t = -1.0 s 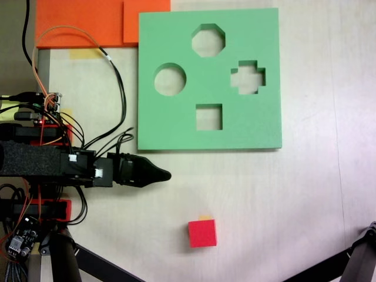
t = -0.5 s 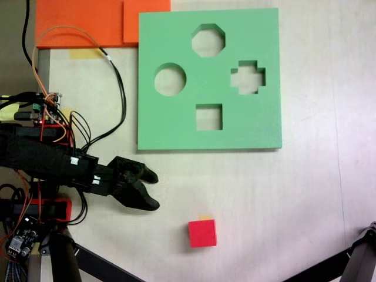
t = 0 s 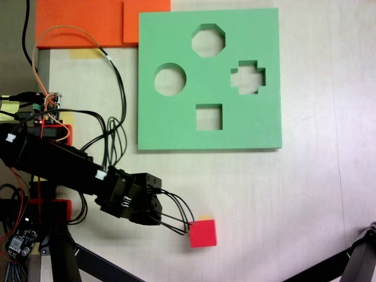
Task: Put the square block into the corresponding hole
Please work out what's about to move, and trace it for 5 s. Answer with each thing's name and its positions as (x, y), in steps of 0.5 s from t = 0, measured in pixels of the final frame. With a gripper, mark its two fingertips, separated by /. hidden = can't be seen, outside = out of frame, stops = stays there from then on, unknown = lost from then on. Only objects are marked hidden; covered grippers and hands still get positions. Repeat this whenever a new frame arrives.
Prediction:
red square block: (203, 233) (203, 231) (204, 229) (200, 224) (197, 201) (203, 156) (209, 111) (208, 110) (206, 110) (209, 112) (209, 116)
black robot gripper: (155, 193)/(155, 220) (173, 202)/(173, 229) (191, 210)/(192, 237) (198, 212)/(198, 238) (194, 188)/(194, 214) (199, 142)/(199, 169) (204, 97)/(204, 123) (204, 95)/(204, 121) (202, 96)/(201, 122) (206, 96)/(206, 125) (193, 88)/(193, 129)

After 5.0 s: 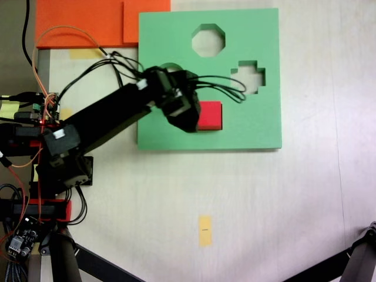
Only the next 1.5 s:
black robot gripper: (193, 88)/(193, 129) (177, 137)/(189, 178) (172, 159)/(181, 185) (170, 174)/(173, 183)

